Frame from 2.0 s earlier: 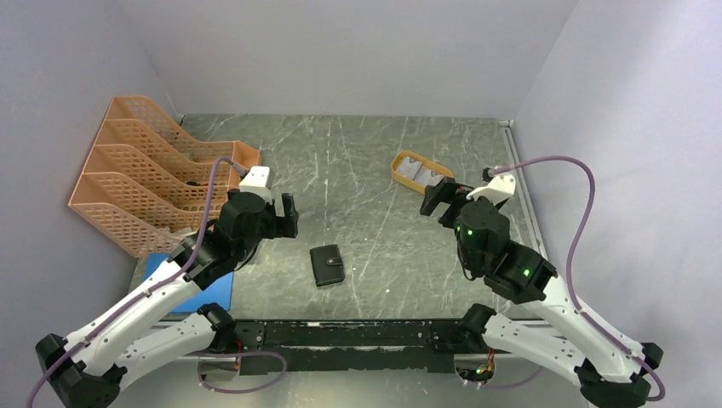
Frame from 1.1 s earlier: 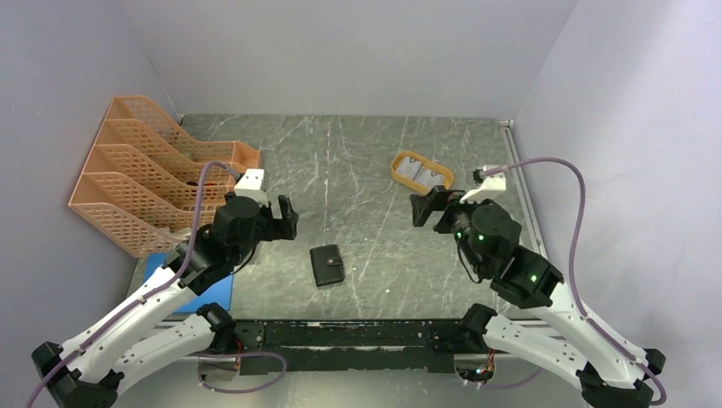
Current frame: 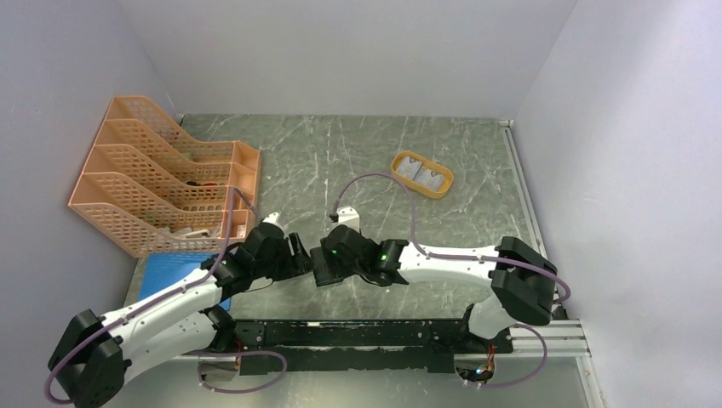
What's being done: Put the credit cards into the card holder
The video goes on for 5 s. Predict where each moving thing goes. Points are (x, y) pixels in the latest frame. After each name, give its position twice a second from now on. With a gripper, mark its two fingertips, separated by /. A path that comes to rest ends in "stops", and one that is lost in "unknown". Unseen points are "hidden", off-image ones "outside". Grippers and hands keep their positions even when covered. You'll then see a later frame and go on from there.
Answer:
black card holder: (327, 265) (327, 265) (330, 265) (337, 264) (343, 263) (343, 263) (343, 263) (343, 263) (344, 263) (344, 263) hidden
robot's left gripper: (299, 270)/(315, 266) (306, 276)/(320, 271) (315, 273)/(322, 271) (324, 271)/(329, 270) (328, 269)/(332, 268) stops
robot's right gripper: (326, 266)/(344, 260) (331, 262)/(346, 259) (339, 264)/(353, 262) (339, 266)/(357, 262) (344, 257)/(361, 253) (343, 259)/(360, 253) (344, 260)/(357, 254) (348, 258)/(350, 256) (350, 257)/(350, 257) (361, 260)/(363, 259) (343, 265)/(360, 257)

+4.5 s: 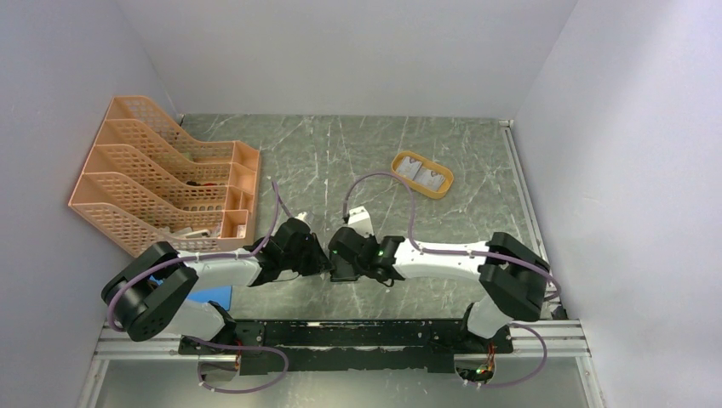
black card holder: (344, 263) hidden hidden hidden hidden (349, 262) (353, 264) (353, 265) stops
robot's left gripper: (332, 268)/(333, 268) (332, 268)/(333, 268) (332, 268)/(333, 268) (332, 268)/(333, 267) (334, 267)/(335, 267) (335, 267)/(336, 267) (322, 267)/(342, 263) (313, 269)/(336, 266) (310, 271)/(332, 269) (312, 270)/(334, 268) (321, 269)/(345, 268)
robot's right gripper: (360, 260)/(363, 259) (343, 265)/(360, 257) (344, 261)/(353, 256) (350, 257)/(351, 256) (353, 257)/(354, 257) (369, 253)/(370, 252) (371, 255)/(372, 255) (365, 263)/(386, 261) (372, 263)/(381, 263) (376, 260)/(378, 260) (375, 257)/(376, 257)

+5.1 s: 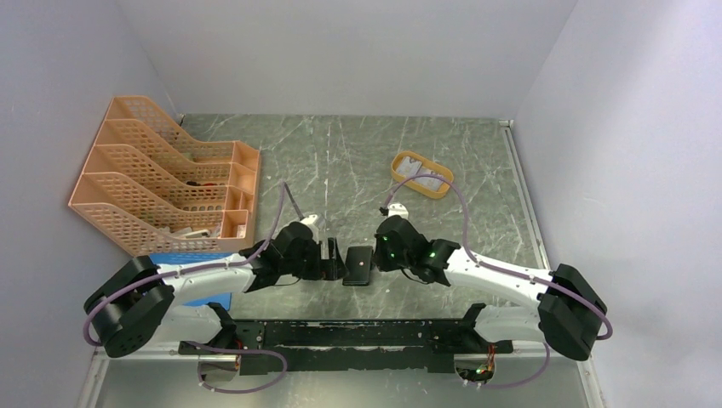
black card holder: (359, 266) (356, 266) (354, 265) (352, 265) (351, 266) (353, 268) (353, 270) (350, 272) (349, 273) (346, 272) (343, 273)
robot's left gripper: (324, 272)/(348, 273) (330, 273)/(354, 275) (333, 271)/(356, 273) (338, 266)/(359, 268) (343, 265)/(348, 266) (342, 265)/(342, 265) (331, 270)/(331, 270) (326, 277)/(326, 277) (325, 277)/(327, 277) (317, 263)/(339, 263) (336, 266)/(359, 269)
robot's right gripper: (374, 258)/(376, 258) (367, 255)/(369, 254) (363, 254)/(364, 254) (360, 254)/(361, 254) (360, 254)/(361, 254) (372, 263)/(373, 262) (372, 272)/(386, 273) (374, 274)/(388, 277) (384, 270)/(385, 270) (375, 261)/(376, 261) (369, 260)/(369, 259)

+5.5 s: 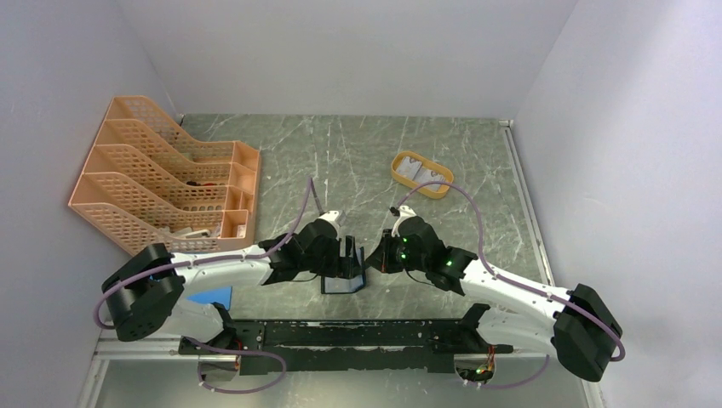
black card holder: (343, 273) (344, 273) (344, 273) (351, 273) (357, 276) (355, 277) (355, 277) (355, 277) (354, 277) (350, 276) (344, 272)
robot's left gripper: (339, 268)/(361, 271) (339, 268)/(356, 271) (336, 266)/(354, 269) (338, 263)/(357, 266) (341, 266)/(356, 269) (344, 266)/(358, 269) (356, 265)/(368, 268) (358, 271)/(369, 274) (349, 269)/(367, 274) stops
robot's right gripper: (368, 260)/(369, 260) (368, 260)/(369, 260) (371, 261)/(372, 261) (387, 271)/(388, 271) (392, 274)/(394, 275) (384, 260)/(397, 261) (370, 265)/(379, 267) (370, 273)/(377, 275) stops

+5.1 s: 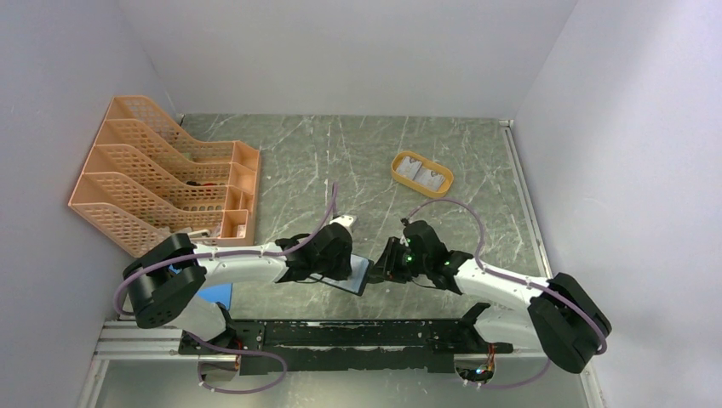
robot's left gripper: (350, 272)/(351, 272) (343, 264)/(355, 267) (335, 264)/(349, 268) (323, 266)/(338, 270) (304, 265)/(319, 265) (306, 268)/(320, 267) (307, 269)/(320, 269) (310, 270)/(323, 270) (308, 268)/(324, 268) (314, 257)/(333, 257) (325, 251)/(347, 251)
robot's right gripper: (369, 272)/(376, 275) (365, 273)/(371, 275) (360, 275)/(367, 277) (359, 271)/(367, 273) (351, 266)/(358, 269) (348, 273)/(357, 277) (346, 273)/(355, 278) (342, 272)/(351, 276) (337, 267)/(346, 271) stops

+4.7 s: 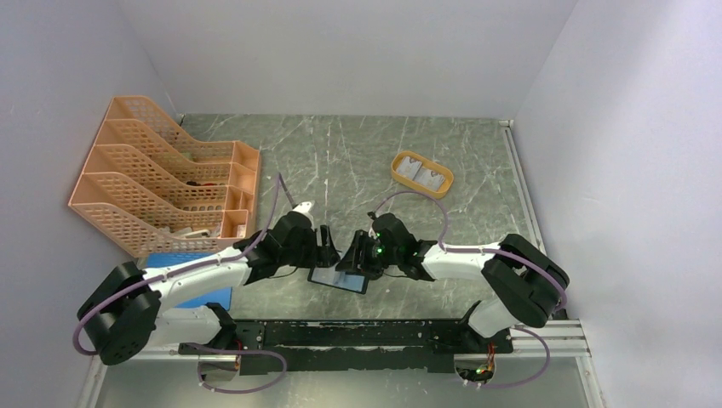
robot's left gripper: (318, 258)/(339, 258) (326, 252)/(347, 252) (329, 253)/(346, 255) (337, 252)/(342, 253) (340, 251)/(340, 251) (339, 251)/(339, 251) (321, 255)/(321, 255) (315, 259)/(315, 259) (302, 252)/(306, 252) (306, 249)/(316, 249) (322, 257)/(334, 258)
robot's right gripper: (336, 268)/(345, 271) (336, 271)/(346, 274) (335, 271)/(345, 273) (333, 267)/(343, 270) (337, 263)/(347, 265) (351, 268)/(360, 271) (350, 272)/(360, 275) (341, 268)/(351, 270) (324, 266)/(334, 268) (333, 254)/(343, 255) (356, 273)/(366, 275)

